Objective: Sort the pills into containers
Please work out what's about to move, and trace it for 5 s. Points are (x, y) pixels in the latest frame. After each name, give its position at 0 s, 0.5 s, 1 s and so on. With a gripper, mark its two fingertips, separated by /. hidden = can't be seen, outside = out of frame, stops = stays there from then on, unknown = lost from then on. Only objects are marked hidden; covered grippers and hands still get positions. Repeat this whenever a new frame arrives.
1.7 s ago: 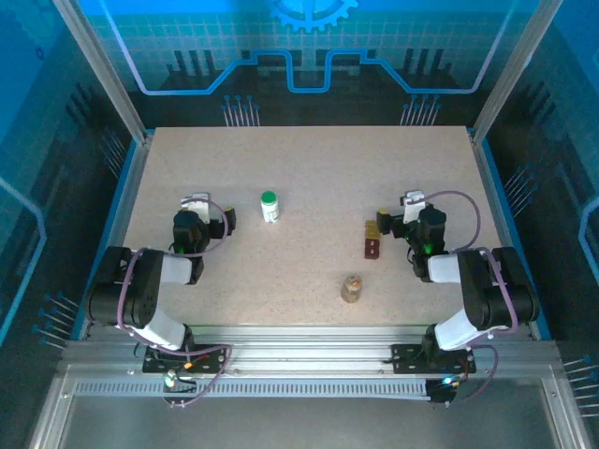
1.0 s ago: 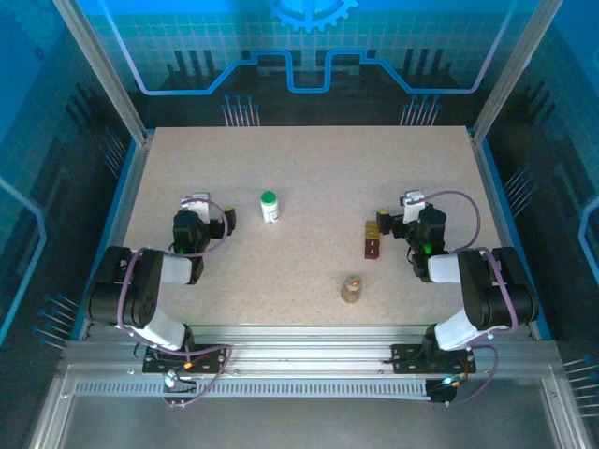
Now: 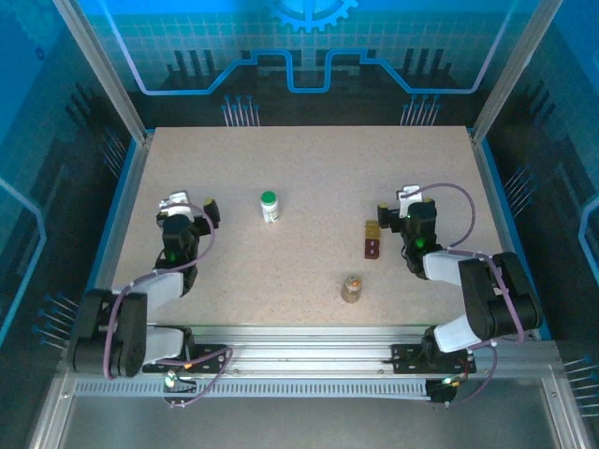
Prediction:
red and yellow pill organizer: (372, 239) (372, 239) (372, 239) (372, 239) (368, 239) (361, 235) (359, 233) (359, 233) (353, 224) (347, 214) (344, 213)
robot's left gripper: (174, 210)/(206, 202) (168, 226)/(194, 208) (203, 216)/(231, 205) (215, 220)/(245, 212) (220, 219)/(251, 211) (222, 221)/(252, 212) (228, 222)/(258, 215) (244, 222)/(275, 219) (251, 219)/(282, 219) (263, 215)/(293, 218) (271, 213)/(301, 218)
robot's right gripper: (386, 204)/(419, 201) (384, 195)/(417, 197) (361, 233)/(390, 236) (353, 243)/(383, 247) (350, 248)/(380, 253) (311, 222)/(338, 229) (346, 225)/(374, 231) (359, 239)/(376, 246) (355, 228)/(369, 231) (354, 208)/(370, 210) (352, 217)/(367, 220)

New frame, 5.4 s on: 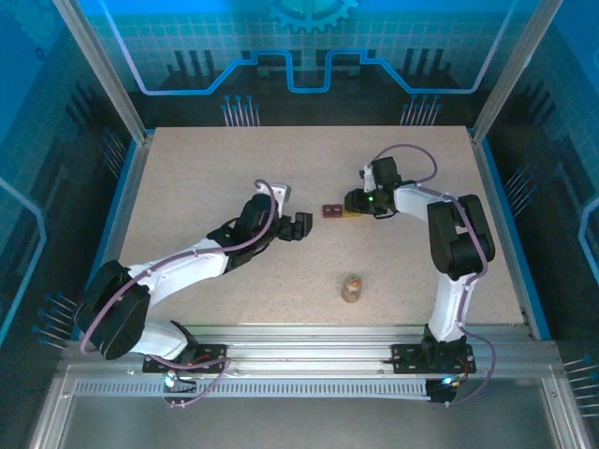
red and yellow pill organizer: (342, 210) (338, 207) (337, 207) (334, 207) (333, 210) (332, 210) (332, 210) (331, 210) (329, 210) (328, 209) (326, 206)
robot's left gripper: (278, 211)/(307, 217) (287, 208)/(312, 214) (316, 198)/(331, 215) (309, 194)/(317, 211) (311, 197)/(317, 215) (315, 198)/(319, 217) (313, 201)/(318, 220) (314, 201)/(318, 218) (312, 206)/(314, 220) stops
robot's right gripper: (348, 206)/(361, 207) (341, 199)/(355, 199) (340, 200)/(352, 201) (338, 200)/(349, 200) (337, 202)/(349, 204) (340, 205)/(352, 208) (341, 208)/(350, 210) (340, 207)/(348, 208) (340, 206)/(347, 207) stops

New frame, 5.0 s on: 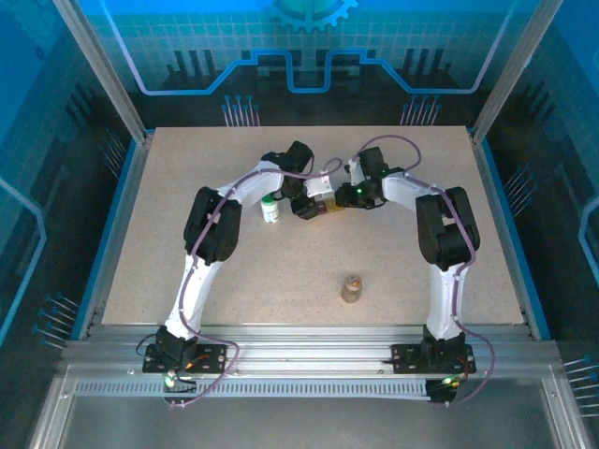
robot's left gripper: (310, 206)/(313, 215) (307, 201)/(312, 211) (302, 186)/(308, 198) (301, 187)/(308, 198) (298, 146)/(312, 159) (259, 137)/(282, 144) (232, 185)/(260, 181) (243, 207)/(270, 208) (239, 221)/(265, 225) stops
robot's right gripper: (338, 203)/(345, 203) (336, 203)/(343, 203) (336, 203)/(343, 203) (335, 203)/(344, 203) (339, 207)/(350, 207) (342, 203)/(358, 202) (331, 201)/(349, 196) (339, 227)/(364, 217) (339, 273)/(368, 257) (342, 293)/(367, 281) (344, 290)/(360, 283)

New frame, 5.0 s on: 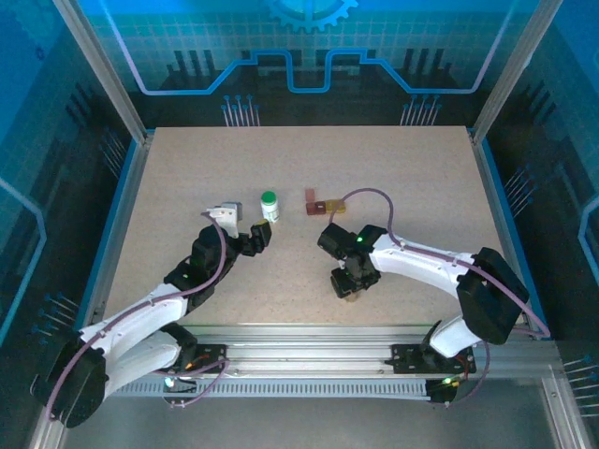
clear pill bottle: (351, 288) (347, 247) (325, 234) (313, 235) (309, 236) (309, 237) (309, 237) (308, 231) (303, 221) (300, 217) (302, 221)
robot's left gripper: (239, 219)/(265, 222) (269, 225)/(290, 240) (302, 227)/(312, 253) (314, 227)/(324, 254) (313, 223)/(324, 250) (314, 226)/(323, 249) (316, 229)/(322, 246) (312, 223)/(321, 239) (303, 213)/(314, 225) stops
robot's right gripper: (344, 290)/(360, 283) (340, 249)/(355, 242) (324, 235)/(339, 228) (315, 229)/(330, 224) (313, 235)/(327, 230) (311, 235)/(325, 230) (311, 237)/(326, 232) (315, 228)/(336, 221) (309, 201)/(331, 194) (299, 199)/(320, 195) (302, 204)/(318, 202)

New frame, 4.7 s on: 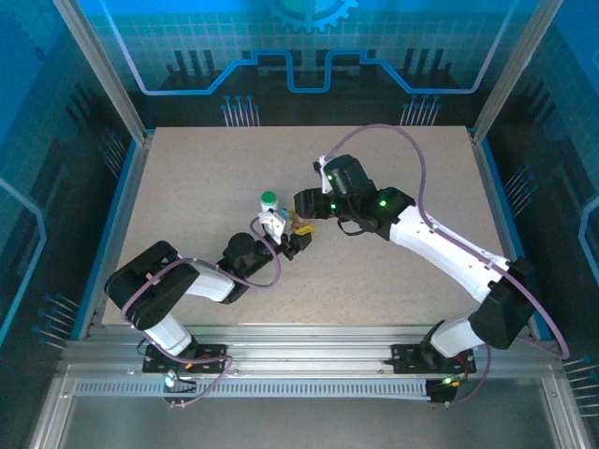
clear pill bottle: (300, 217) (303, 224) (312, 231) (317, 230) (314, 222) (311, 216) (310, 212) (310, 210) (314, 217) (317, 224) (317, 224)
robot's left gripper: (299, 214)/(311, 225) (302, 220)/(314, 232) (313, 229)/(320, 244) (323, 231)/(325, 249) (322, 224)/(326, 241) (312, 208)/(322, 222) (309, 205)/(320, 217) (308, 205)/(320, 217) (308, 205)/(320, 217) (316, 218)/(325, 233) (320, 227)/(325, 244)
robot's right gripper: (299, 202)/(319, 198) (305, 208)/(316, 206) (312, 224)/(319, 217) (310, 236)/(313, 215) (315, 235)/(323, 201) (324, 187)/(347, 179) (307, 191)/(329, 187) (308, 192)/(322, 190) (309, 195)/(320, 192) (316, 213)/(321, 207) (320, 229)/(321, 212)

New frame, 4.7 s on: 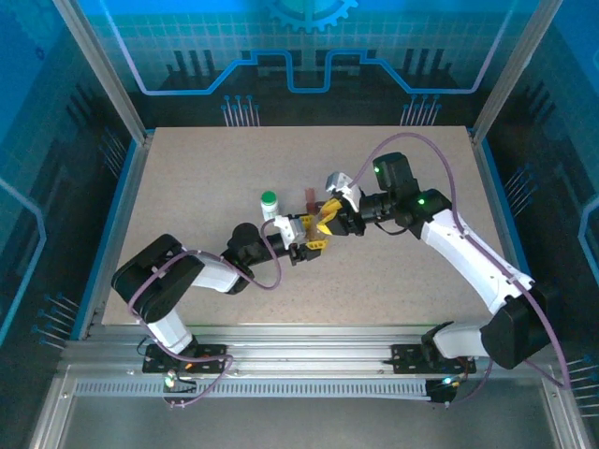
clear pill bottle: (318, 227) (316, 222) (314, 216) (311, 214) (308, 212) (308, 212) (313, 218) (319, 229) (320, 233) (319, 232) (311, 220)
robot's left gripper: (320, 224)/(326, 240) (321, 229)/(325, 246) (312, 215)/(321, 229) (305, 208)/(317, 220) (304, 208)/(316, 220) (305, 207)/(317, 219) (313, 215)/(323, 229) (324, 225)/(328, 243) (325, 231)/(328, 249) (323, 229)/(327, 246) (309, 212)/(320, 225)
robot's right gripper: (321, 222)/(323, 214) (321, 226)/(324, 200) (320, 194)/(340, 180) (306, 194)/(330, 191) (304, 199)/(325, 196) (306, 198)/(317, 196) (313, 210)/(320, 204) (320, 229)/(319, 215) (323, 238)/(319, 216) (320, 226)/(325, 193) (320, 192)/(341, 187)

